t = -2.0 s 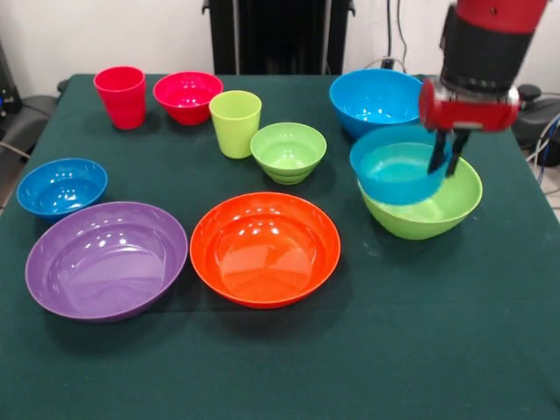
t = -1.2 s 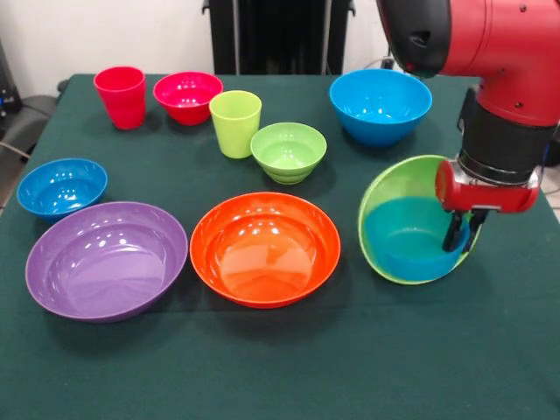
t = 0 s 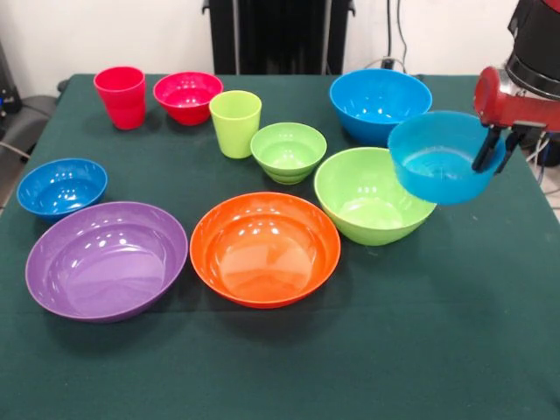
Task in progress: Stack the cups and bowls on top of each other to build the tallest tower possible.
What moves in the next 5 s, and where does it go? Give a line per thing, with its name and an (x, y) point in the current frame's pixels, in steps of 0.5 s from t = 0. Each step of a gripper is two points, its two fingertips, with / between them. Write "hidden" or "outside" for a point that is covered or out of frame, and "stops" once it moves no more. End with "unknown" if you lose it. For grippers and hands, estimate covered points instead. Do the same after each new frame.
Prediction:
translucent blue bowl: (446, 157) (432, 182) (435, 233) (462, 234) (484, 229) (505, 230) (515, 246) (483, 270) (458, 276) (458, 285) (458, 285)
large green bowl: (375, 195) (375, 195) (393, 206) (399, 202) (390, 198) (377, 198) stops
gripper: (491, 171)/(491, 171) (476, 201)/(476, 201) (482, 244)/(482, 244) (508, 244)/(508, 244) (535, 236)/(535, 236) outside outside (541, 279)/(541, 279) (508, 286)/(501, 286) (515, 273)/(481, 272) (523, 228)/(488, 227)

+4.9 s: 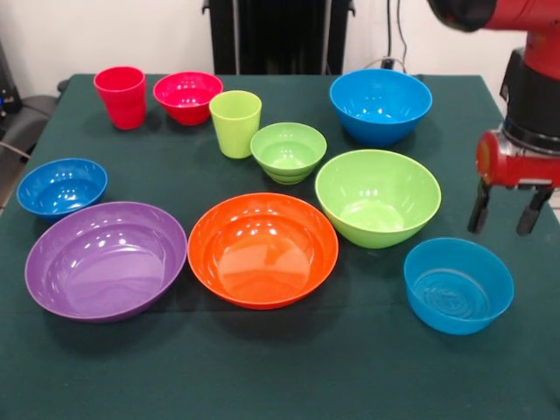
gripper: (521, 238)/(486, 237) (512, 207)/(478, 205) (479, 176)/(447, 174) (431, 139)/(399, 136) (368, 112)/(337, 107) (334, 118)/(301, 110) (270, 114)/(240, 104) (252, 120)/(223, 111) (284, 129)/(256, 122) (297, 131)/(268, 124) (299, 128)/(270, 122)

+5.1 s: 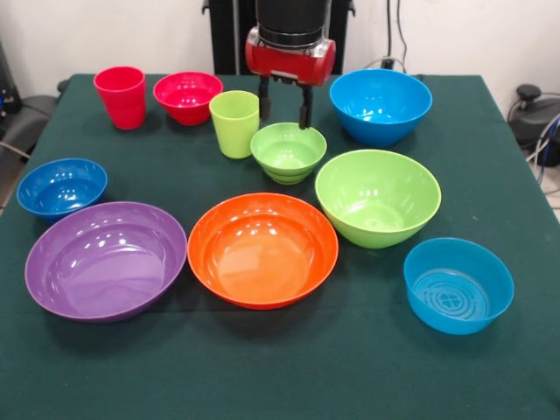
lime green cup: (235, 123) (235, 123) (235, 123) (235, 123) (235, 123) (235, 123) (235, 123) (236, 123) (238, 123) (244, 127) (250, 106)
small green bowl: (288, 152) (288, 152) (288, 152) (288, 152) (288, 152) (288, 152) (288, 152) (288, 152) (288, 152) (296, 155) (299, 156)
gripper: (300, 127)/(271, 120) (304, 127)/(275, 121) (307, 121)/(279, 116) (304, 117)/(275, 111) (297, 113)/(268, 107) (285, 109)/(257, 103) (271, 105)/(242, 99) (275, 115)/(247, 109) (271, 115)/(266, 114) (272, 112)/(272, 112) (274, 89)/(274, 89)

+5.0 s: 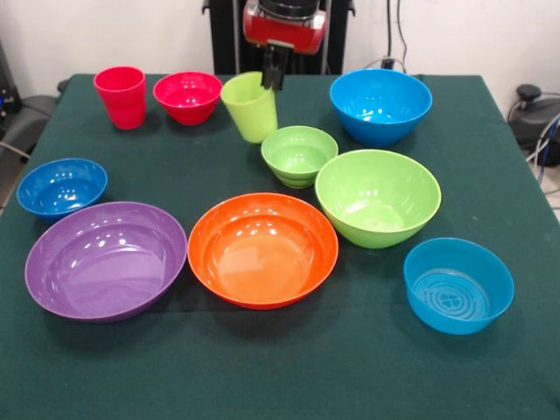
translucent blue bowl: (458, 285) (458, 285) (458, 285) (458, 285) (458, 285) (458, 285) (455, 283) (446, 276) (446, 276) (449, 278) (454, 282)
lime green cup: (250, 106) (258, 90) (279, 107) (326, 134) (383, 163) (403, 213) (406, 240) (426, 249) (450, 261) stops
gripper: (274, 89)/(274, 89) (278, 60)/(278, 60) (300, 78)/(300, 78) (354, 113)/(354, 113) (417, 131)/(417, 131) (444, 191)/(444, 191) (446, 232)/(446, 232) (472, 246)/(472, 246) (499, 248)/(499, 248) (503, 249)/(503, 249) (494, 245)/(494, 245)

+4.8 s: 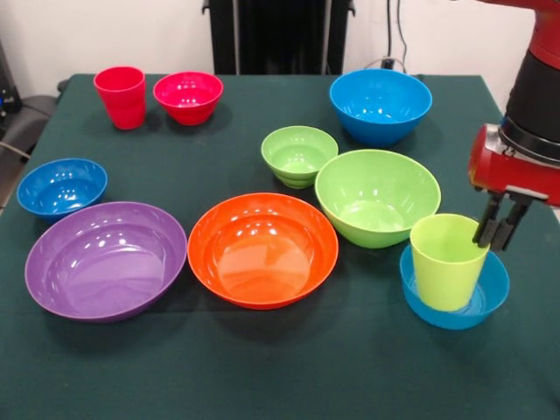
lime green cup: (449, 261) (462, 259) (463, 254) (461, 248) (456, 242) (451, 238) (443, 238) (437, 241) (433, 249) (440, 257) (442, 259)
gripper: (494, 247)/(494, 247) (505, 242)/(505, 242) (515, 238)/(515, 238) (505, 232)/(505, 232) (503, 223)/(503, 223) (496, 222)/(496, 222) (485, 223)/(485, 223) (479, 225)/(479, 225) (471, 232)/(471, 232) (497, 241)/(461, 227) (528, 232)/(489, 217)

